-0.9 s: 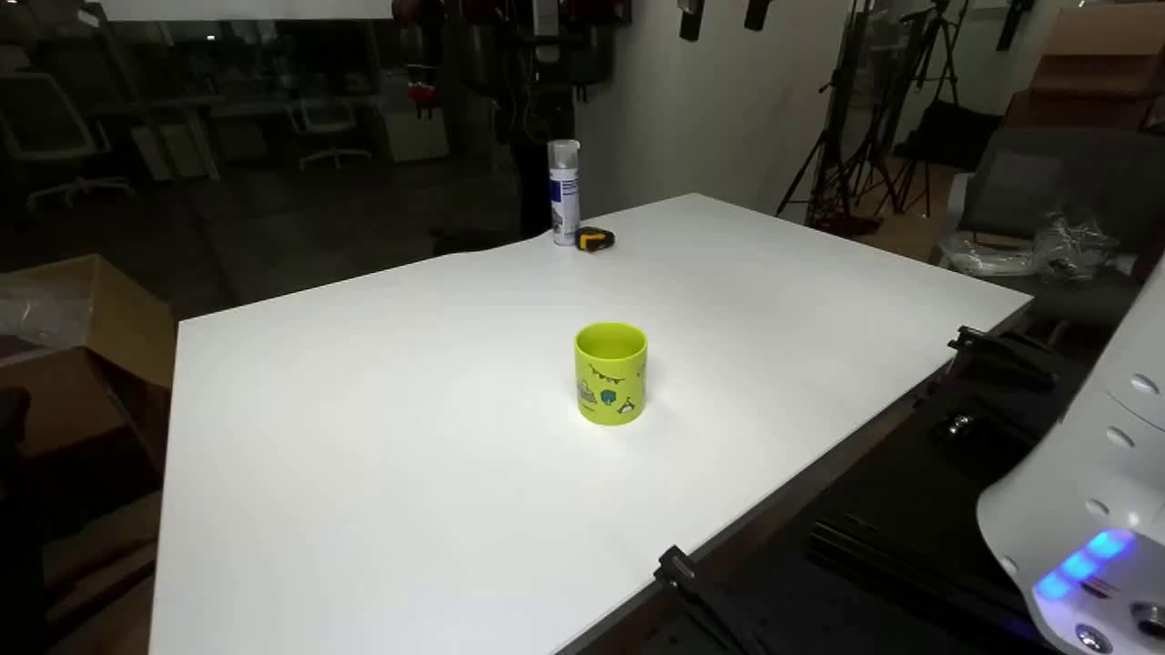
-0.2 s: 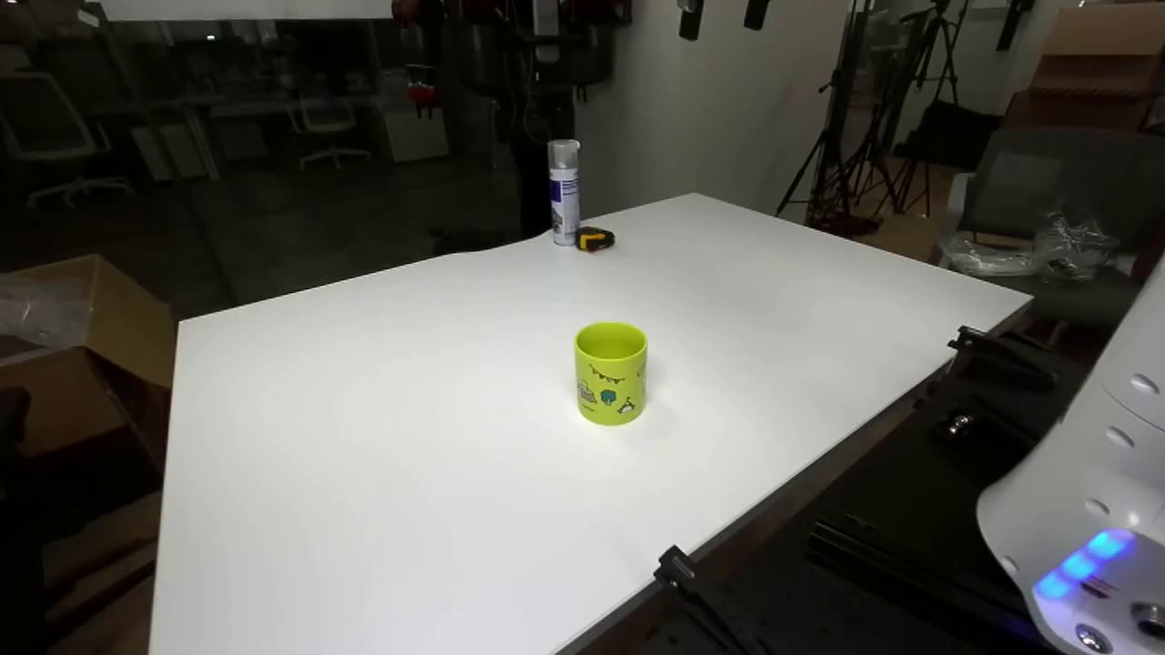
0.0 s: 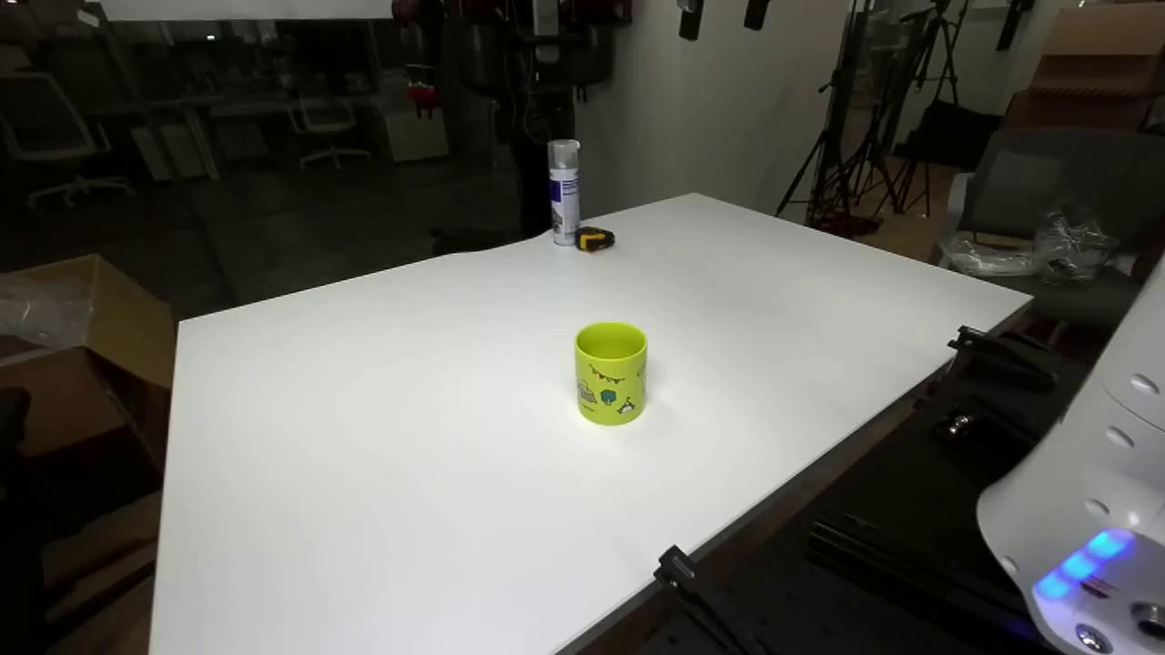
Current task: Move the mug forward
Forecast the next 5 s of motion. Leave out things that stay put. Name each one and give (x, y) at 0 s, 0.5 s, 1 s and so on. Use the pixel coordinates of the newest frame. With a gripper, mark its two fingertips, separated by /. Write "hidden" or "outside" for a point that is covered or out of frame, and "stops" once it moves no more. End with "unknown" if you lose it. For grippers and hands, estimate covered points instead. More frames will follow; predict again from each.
gripper: (748, 28)/(689, 38) (731, 80)/(676, 95) (641, 200)/(593, 218) (618, 223)/(573, 244) (650, 254)/(610, 282) (694, 294)/(659, 327) (674, 316)/(656, 355) (660, 315)/(647, 356) (595, 309)/(589, 349) (571, 327)/(553, 367) (605, 335)/(572, 373)

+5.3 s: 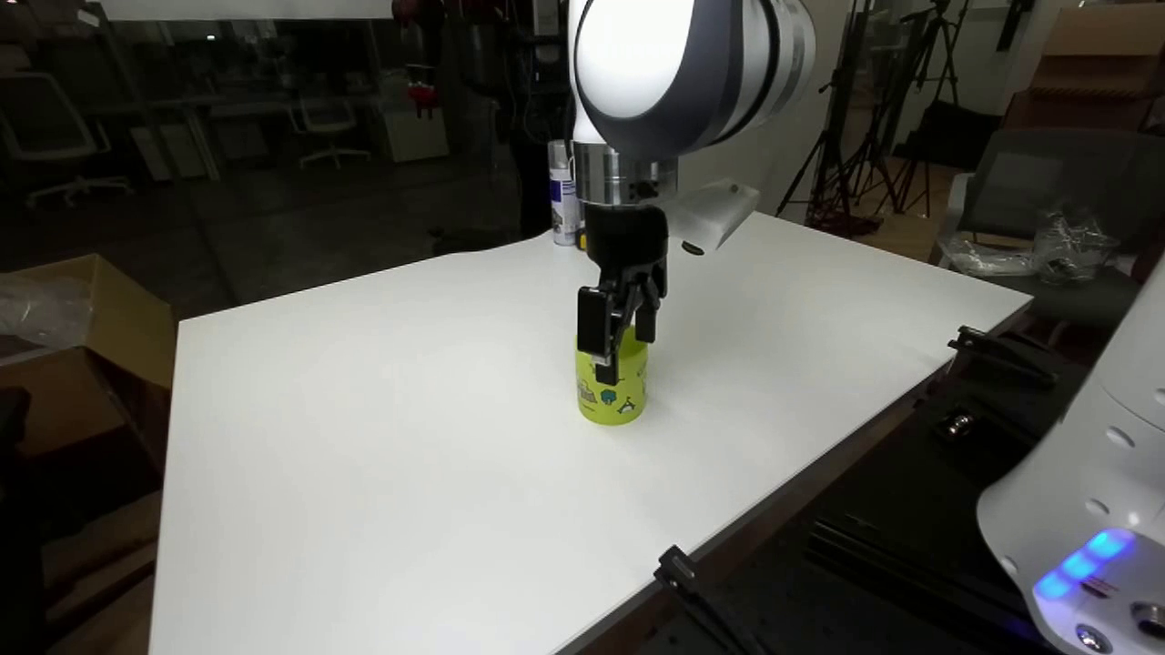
lime green mug: (612, 373) (612, 373) (612, 373) (612, 373) (606, 368) (603, 365) (607, 352) (617, 323) (627, 293) (626, 281) (623, 280)
gripper: (640, 340)/(605, 378) (645, 330)/(620, 369) (620, 328)/(606, 368) (605, 352)/(599, 385) (600, 366)/(598, 379) (597, 367)/(596, 372) (595, 362)/(593, 366) (610, 318)/(606, 321) (614, 284)/(609, 286) (606, 273)/(600, 274) (607, 266)/(588, 271)

